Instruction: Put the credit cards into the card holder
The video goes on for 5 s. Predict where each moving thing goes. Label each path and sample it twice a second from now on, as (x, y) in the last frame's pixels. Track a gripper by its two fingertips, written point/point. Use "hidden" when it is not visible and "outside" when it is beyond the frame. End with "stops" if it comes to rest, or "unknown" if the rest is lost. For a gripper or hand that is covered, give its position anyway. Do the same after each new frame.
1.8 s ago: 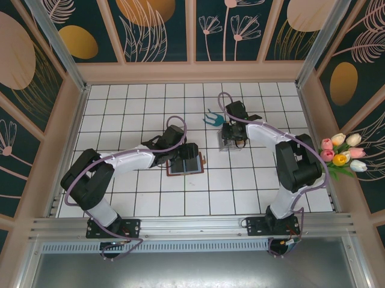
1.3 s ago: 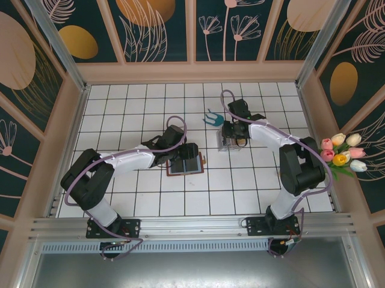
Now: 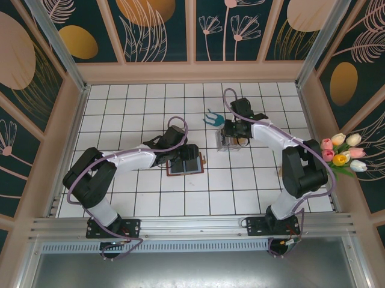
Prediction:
red credit card: (228, 139) (228, 138) (228, 137) (228, 136) (227, 135) (228, 133) (231, 130) (225, 123) (213, 127) (200, 131) (198, 135)
robot's left gripper: (184, 153)/(196, 152) (184, 153)/(196, 152) (184, 154)/(196, 153) (184, 154)/(196, 153) (184, 154)/(196, 153) (184, 154)/(196, 153) (184, 153)/(196, 152) (178, 143)/(190, 139) (187, 138)/(192, 133) (191, 135)/(192, 135) (188, 139)/(191, 136)
robot's right gripper: (227, 131)/(230, 132) (228, 131)/(231, 131) (229, 129)/(231, 130) (228, 130)/(231, 131) (227, 130)/(230, 131) (228, 131)/(229, 132) (238, 125)/(238, 125) (227, 122)/(227, 122) (204, 129)/(204, 129) (200, 129)/(201, 129) (199, 131)/(200, 131)

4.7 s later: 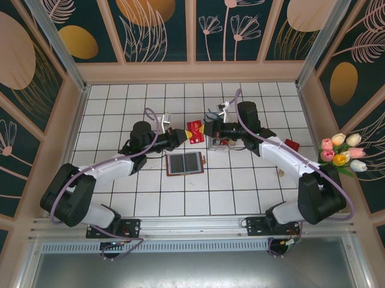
red credit card: (196, 132) (199, 136) (199, 161) (198, 158) (198, 155) (196, 152) (193, 150) (191, 148) (189, 158) stops
robot's left gripper: (191, 135)/(191, 135) (177, 145)/(185, 140) (159, 160)/(171, 156) (162, 164)/(171, 161) (166, 166)/(170, 164) stops
robot's right gripper: (200, 130)/(200, 131) (203, 134)/(203, 134) (201, 156)/(201, 156) (203, 154)/(203, 154) (202, 153)/(202, 153) (197, 151)/(197, 151) (195, 150)/(195, 150) (194, 147)/(194, 147) (192, 156)/(192, 156) stops

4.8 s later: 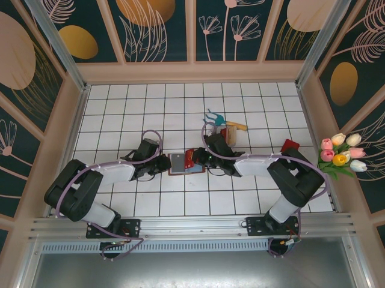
red credit card: (189, 158) (187, 160) (186, 161) (182, 162) (179, 163) stops
robot's left gripper: (168, 165)/(170, 164) (168, 165)/(170, 165) (168, 165)/(170, 165) (168, 165)/(170, 165) (168, 165)/(170, 165) (168, 165)/(170, 164) (169, 165)/(170, 164) (169, 165)/(170, 164) (165, 165)/(170, 163) (162, 154)/(172, 151) (191, 150)/(202, 148)
robot's right gripper: (193, 156)/(193, 156) (191, 158)/(191, 158) (190, 160)/(190, 160) (189, 161)/(189, 161) (182, 160)/(182, 160) (184, 161)/(186, 162) (182, 159)/(184, 160) (183, 160)/(185, 160) (186, 154)/(190, 154) (230, 125)/(240, 127) (231, 132)/(241, 133)

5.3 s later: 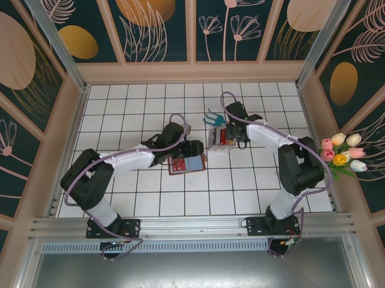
gold credit card: (229, 137) (230, 138) (231, 139) (231, 139) (232, 139) (231, 138) (229, 134) (217, 129) (200, 132) (190, 143) (179, 154)
robot's left gripper: (192, 150)/(202, 148) (192, 151)/(202, 149) (192, 151)/(202, 149) (192, 151)/(202, 149) (192, 151)/(202, 150) (192, 151)/(202, 150) (192, 152)/(202, 150) (182, 150)/(191, 145) (190, 135)/(192, 132) (190, 134)/(190, 134) (175, 156)/(176, 156)
robot's right gripper: (231, 135)/(241, 136) (233, 135)/(241, 135) (236, 134)/(243, 134) (237, 133)/(242, 133) (238, 133)/(242, 132) (238, 132)/(242, 132) (238, 129)/(239, 129) (221, 121)/(221, 121) (203, 127)/(203, 127) (199, 130)/(200, 131) (199, 149)/(205, 151)

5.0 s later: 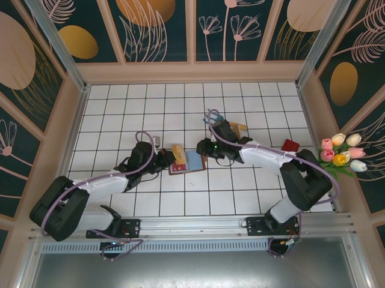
gold credit card: (179, 154) (183, 157) (187, 159) (186, 157) (184, 158) (187, 161) stops
robot's left gripper: (175, 156)/(176, 156) (180, 160)/(180, 160) (183, 163)/(183, 163) (183, 160)/(183, 160) (180, 160)/(180, 159) (184, 162)/(184, 162) (182, 161)/(182, 160) (181, 162)/(182, 162) (184, 162)/(184, 162) (180, 162)/(180, 162) (184, 163)/(184, 162)

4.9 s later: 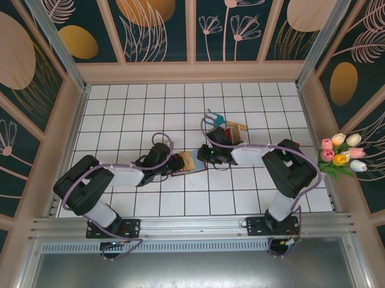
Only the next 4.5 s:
gold credit card: (188, 161) (188, 161) (188, 161) (189, 161) (192, 160) (194, 160) stops
robot's left gripper: (184, 163)/(184, 163) (183, 163)/(183, 163) (180, 164)/(180, 164) (185, 163)/(186, 163) (188, 162)/(189, 161) (185, 161)/(191, 159) (188, 161)/(192, 160) (182, 161)/(188, 159) (184, 158)/(188, 156) (177, 152)/(183, 150)
robot's right gripper: (200, 156)/(203, 157) (199, 156)/(203, 157) (199, 156)/(202, 157) (199, 156)/(202, 156) (199, 156)/(202, 157) (199, 155)/(203, 156) (199, 155)/(203, 156) (200, 155)/(203, 156) (200, 156)/(205, 157) (206, 146)/(213, 147)

